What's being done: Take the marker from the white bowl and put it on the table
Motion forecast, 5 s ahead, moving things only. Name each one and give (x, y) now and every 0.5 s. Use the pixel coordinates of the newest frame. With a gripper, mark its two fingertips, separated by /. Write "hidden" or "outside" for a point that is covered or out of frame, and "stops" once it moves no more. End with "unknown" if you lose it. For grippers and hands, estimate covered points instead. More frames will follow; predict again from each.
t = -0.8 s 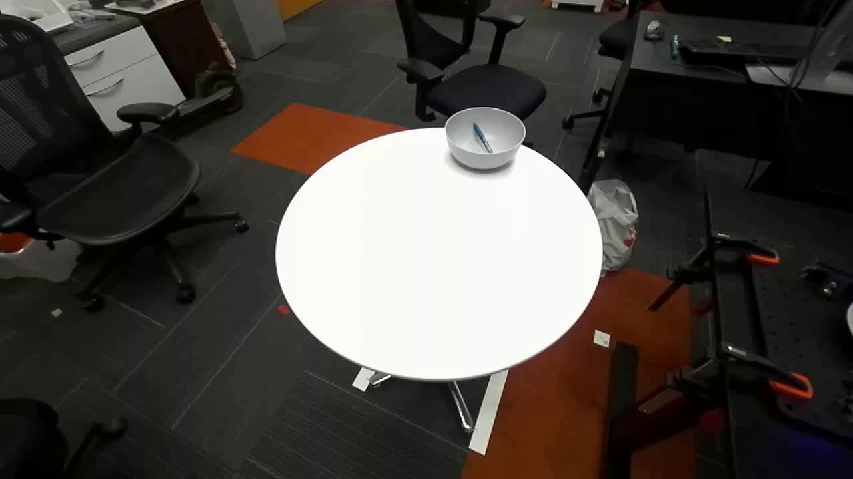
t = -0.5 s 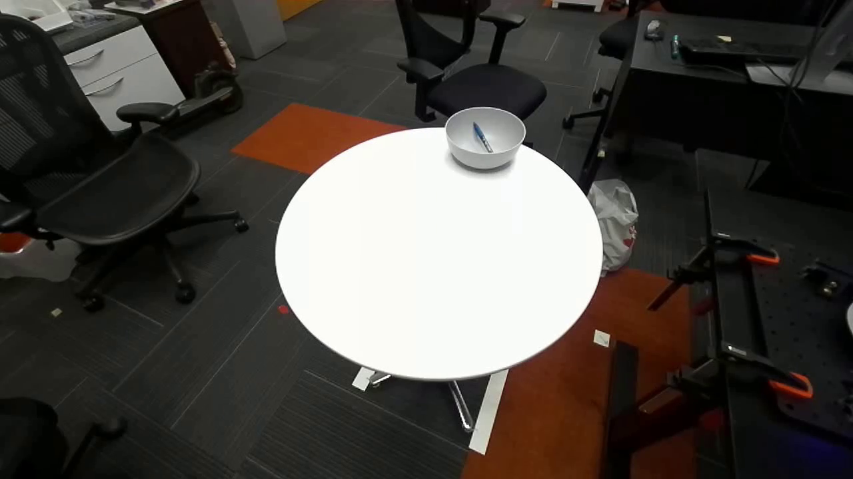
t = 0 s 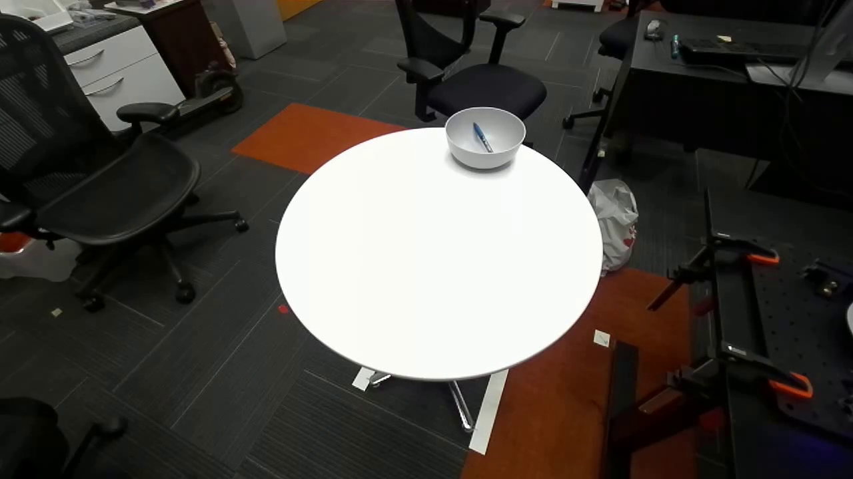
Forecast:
gripper: outside outside (554, 7)/(503, 10) (531, 56)/(483, 61) (530, 81)/(483, 88) (532, 83)/(485, 90) (525, 112)/(483, 118) (517, 115)/(479, 124) (507, 115)/(470, 124) (499, 128)/(464, 137) (487, 138)/(467, 143)

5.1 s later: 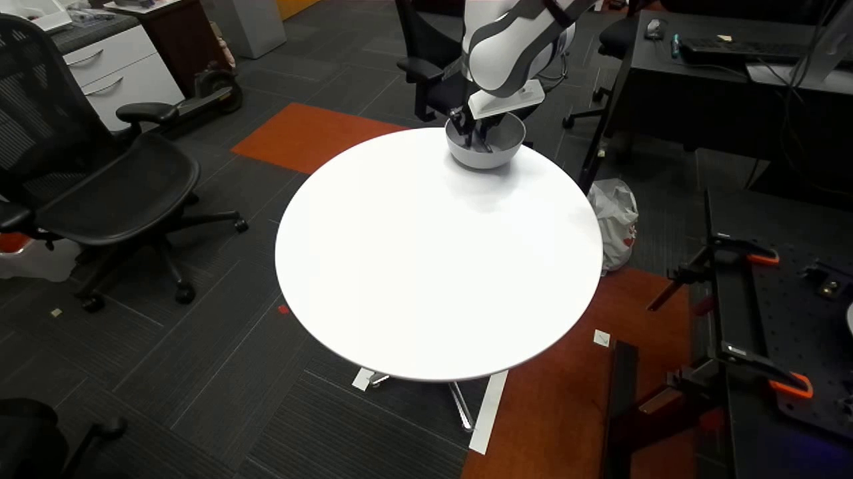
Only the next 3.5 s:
blue pen: (482, 142) (482, 133) (475, 109) (465, 124) (464, 190) (467, 234) (468, 257) (469, 281)
gripper: (483, 138)/(469, 142) (476, 132)/(471, 133) (469, 89)/(464, 90) (454, 98)/(448, 98) (447, 169)/(440, 171) (455, 230)/(448, 232) (464, 255)/(457, 257) (474, 249)/(445, 259)

